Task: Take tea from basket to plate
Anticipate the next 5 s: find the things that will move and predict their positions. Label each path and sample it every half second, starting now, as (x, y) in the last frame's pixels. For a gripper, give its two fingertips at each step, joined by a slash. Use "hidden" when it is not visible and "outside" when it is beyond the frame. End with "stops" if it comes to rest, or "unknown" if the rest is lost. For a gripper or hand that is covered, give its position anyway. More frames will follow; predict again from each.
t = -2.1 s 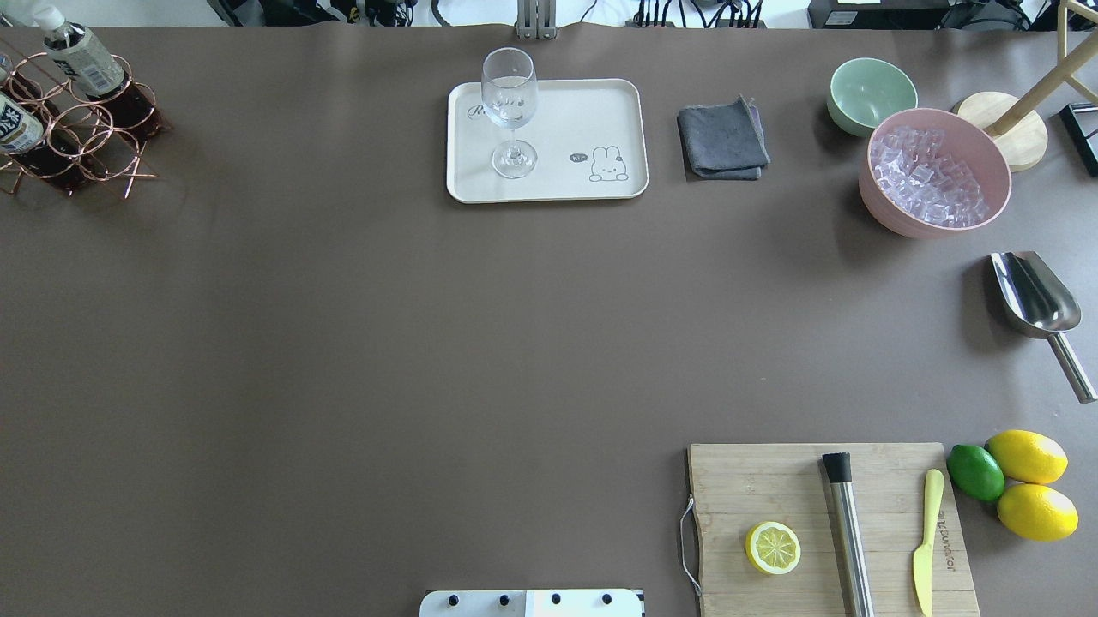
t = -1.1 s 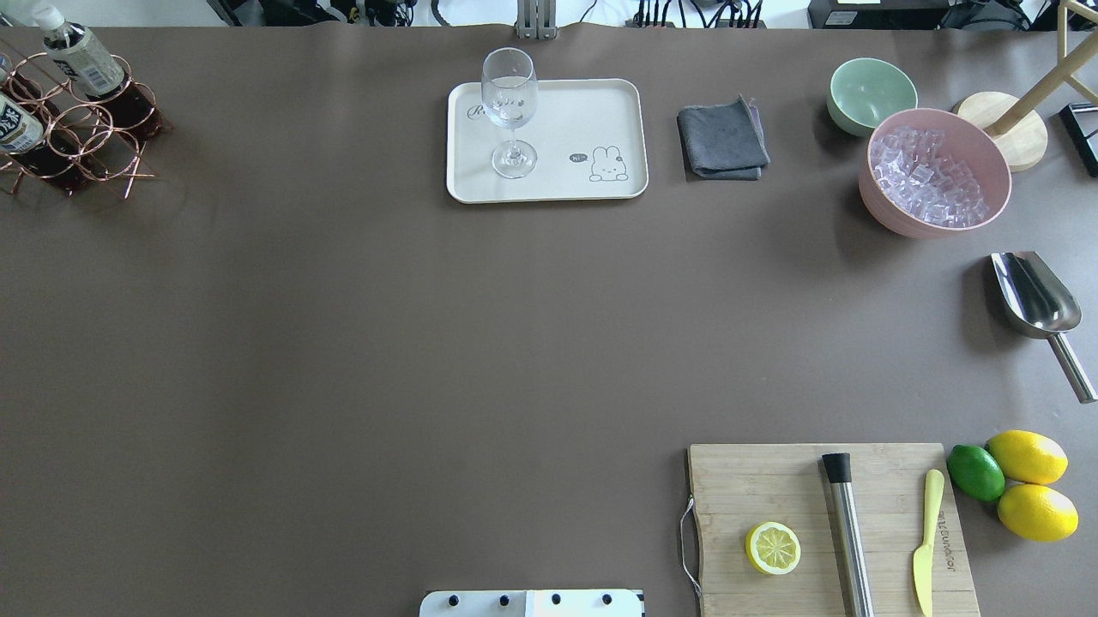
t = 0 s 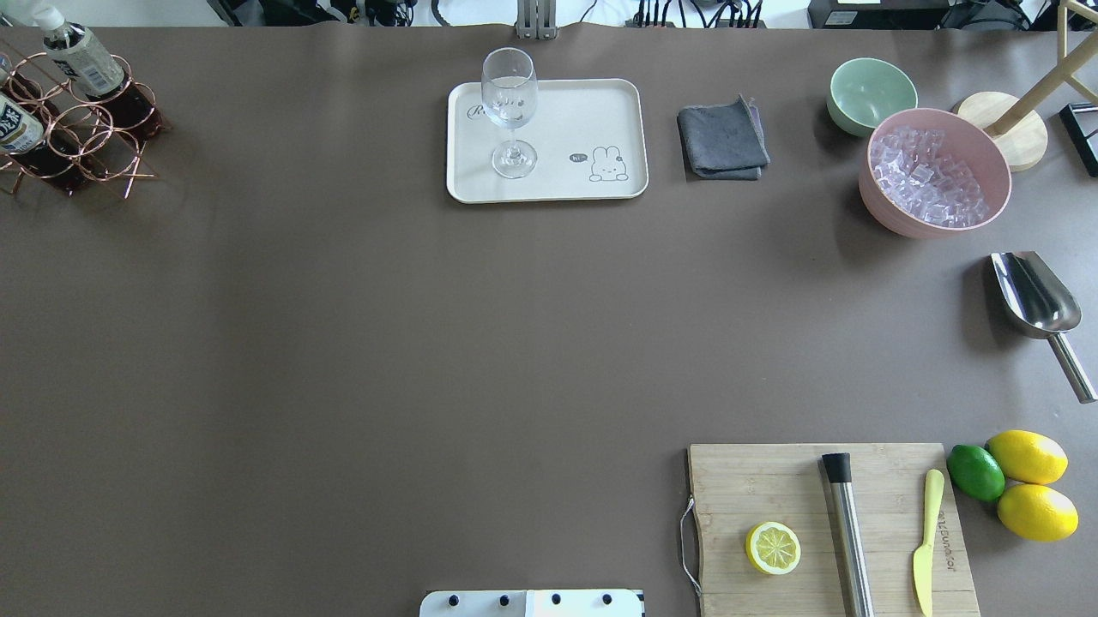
copper wire basket: (65, 120) (83, 126) (100, 131) (178, 162) (294, 209) (445, 267) (503, 290) (518, 297) (518, 311) (523, 305) (499, 322)
tea bottle with white cap: (103, 79) (129, 81) (155, 83) (240, 111) (361, 154) (510, 208) (567, 233) (583, 245) (582, 261) (583, 251) (558, 270)
tea bottle with white cap: (27, 137) (44, 144) (61, 150) (151, 181) (287, 227) (445, 283) (504, 308) (521, 319) (520, 333) (525, 326) (499, 345)
tea bottle with white cap: (3, 81) (15, 78) (26, 75) (99, 109) (209, 167) (364, 226) (424, 249) (439, 256) (441, 274) (444, 267) (417, 286)
robot's left gripper: outside outside outside (132, 62)/(134, 41) (271, 127)/(270, 106) (420, 189)/(419, 167) (498, 220)/(497, 199) (499, 235)/(497, 214) (489, 237)/(488, 217) (477, 251)/(475, 230) (478, 257)/(477, 237)
robot's right gripper: outside outside (1038, 165)/(1089, 141) (951, 184)/(988, 142) (916, 168)/(950, 113) (836, 199)/(857, 129) (763, 177)/(783, 106) (722, 181)/(742, 108) (699, 191)/(720, 117) (686, 202)/(707, 130) (665, 222)/(685, 151)

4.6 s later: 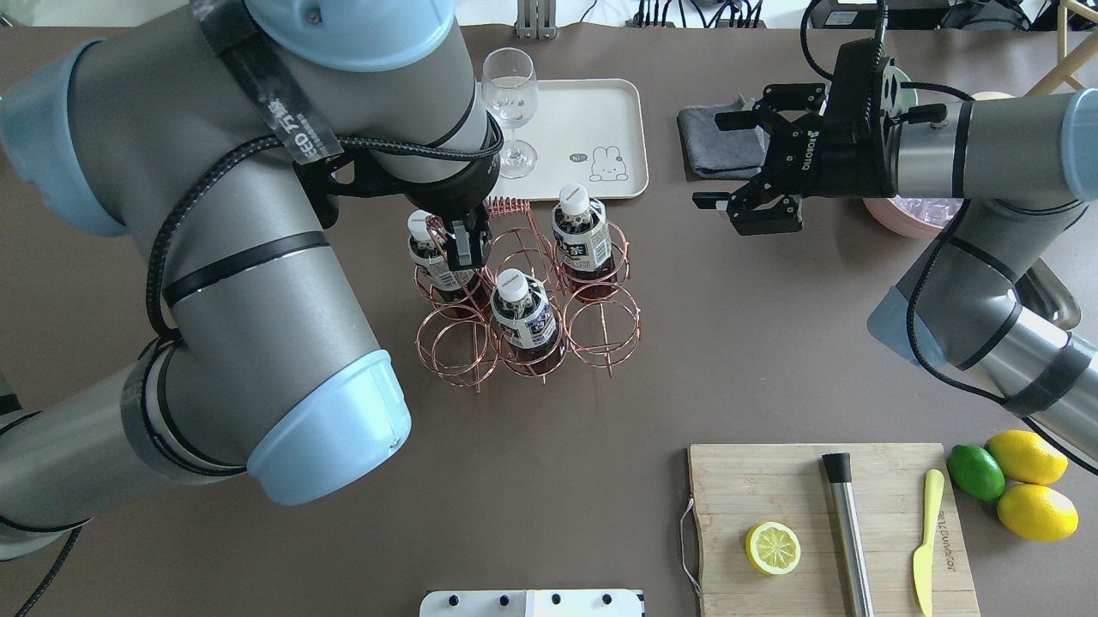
copper wire basket: (525, 302) (489, 329) stops
tea bottle with white cap: (583, 247) (549, 278) (546, 280) (551, 285) (551, 288) (551, 289) (551, 290) (551, 289) (553, 266) (563, 226) (588, 132)
tea bottle with white cap: (527, 322) (489, 353) stops
tea bottle with white cap: (444, 264) (407, 293) stops
robot's left gripper: (476, 253)/(475, 233) (477, 257)/(476, 237) (464, 270)/(463, 249) (462, 273)/(461, 253) (459, 276)/(458, 255) (459, 276)/(458, 255) (460, 278)/(459, 258) (461, 279)/(460, 259) (460, 280)/(459, 259) (458, 279)/(458, 259) (436, 264)/(435, 242)
robot's right gripper: (680, 210)/(700, 138) (661, 223)/(682, 151) (625, 249)/(644, 178) (564, 280)/(584, 212) (545, 286)/(566, 221) (536, 276)/(554, 222) (533, 267)/(549, 226) (535, 244)/(545, 222) (545, 195)/(556, 173) (567, 91)/(581, 71) outside

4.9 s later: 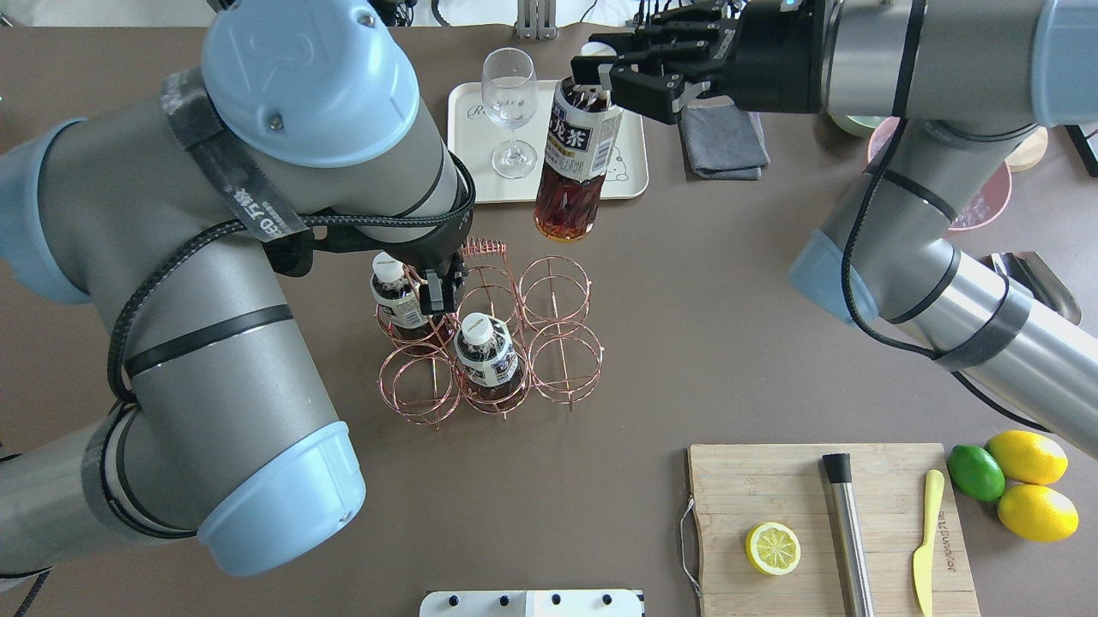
copper wire basket: (489, 338) (487, 330) (348, 256) (245, 206) (175, 164) (136, 134) (105, 112) (74, 90) (68, 84) (77, 91) (82, 94)
tea bottle with white cap: (578, 149) (625, 70) (620, 74) (606, 106) (599, 122) stops
tea bottle with white cap: (491, 362) (484, 354) (342, 278) (228, 223) (156, 179) (114, 148) (74, 124) (33, 100) (22, 91) (31, 92) (36, 93)
tea bottle with white cap: (405, 302) (403, 294) (275, 214) (180, 156) (113, 111) (74, 85) (44, 70) (14, 54) stops
robot's left gripper: (445, 270)/(444, 249) (381, 211)/(379, 189) (256, 167)/(258, 146) (117, 111)/(123, 92) (7, 29)/(12, 11) outside outside outside outside outside outside
robot's right gripper: outside outside (615, 2)/outside (589, 69)/(604, 52) (587, 78)/(602, 61) (584, 86)/(619, 45) (595, 82)/(635, 37) (652, 74)/(692, 39) (780, 68)/(821, 37) (947, 108)/(994, 95) (1096, 171)/outside

